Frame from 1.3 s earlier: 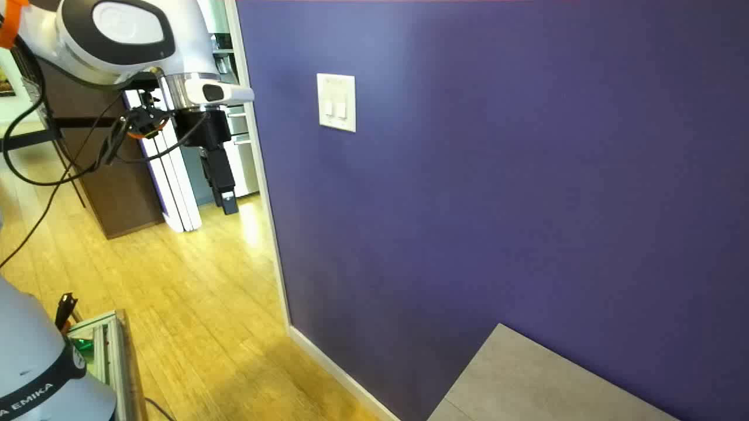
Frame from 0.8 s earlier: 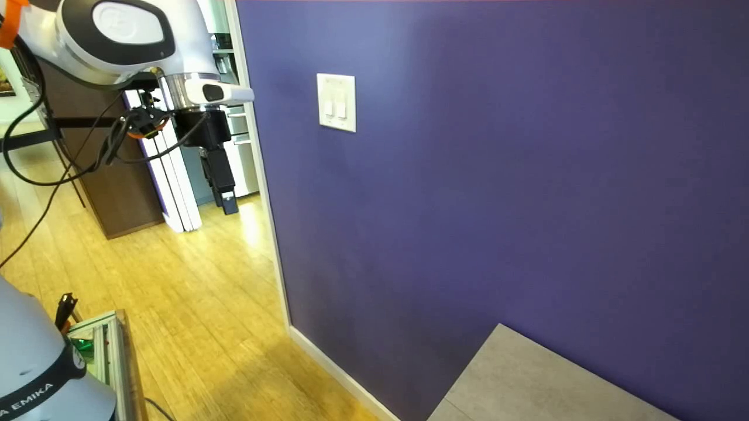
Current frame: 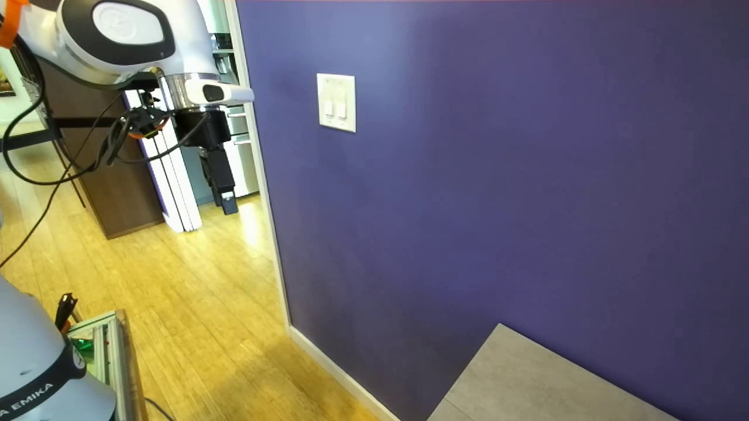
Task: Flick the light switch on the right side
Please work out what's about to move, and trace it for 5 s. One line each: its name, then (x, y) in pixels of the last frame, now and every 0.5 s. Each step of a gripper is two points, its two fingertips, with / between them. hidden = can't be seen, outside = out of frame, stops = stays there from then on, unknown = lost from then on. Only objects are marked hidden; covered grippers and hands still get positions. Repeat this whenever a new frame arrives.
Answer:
gripper: (233, 212)/(225, 205) (235, 178)/(227, 161) (261, 155)/(255, 129) (280, 137)/(277, 103) (282, 137)/(279, 102) (300, 116)/(305, 78) (312, 110)/(317, 72) (315, 108)/(317, 69) (321, 110)/(319, 72) stops

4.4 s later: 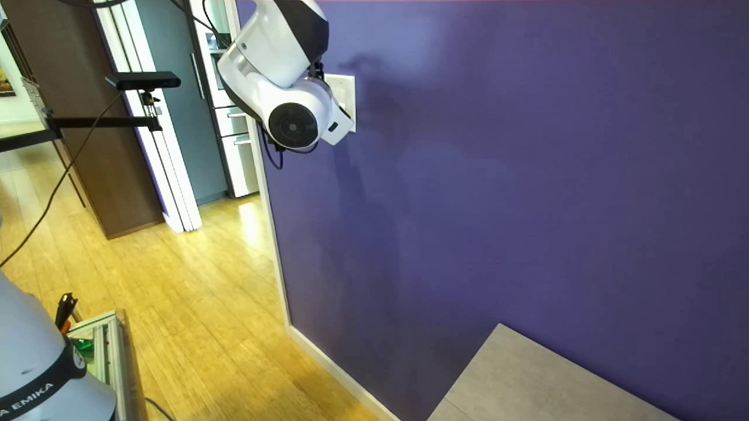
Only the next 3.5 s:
gripper: (322, 108)/(318, 70) (323, 108)/(318, 70) (326, 107)/(321, 70) (327, 107)/(322, 70) (327, 103)/(321, 66) (327, 117)/(327, 79) (292, 114)/(291, 78) (264, 96)/(259, 67)

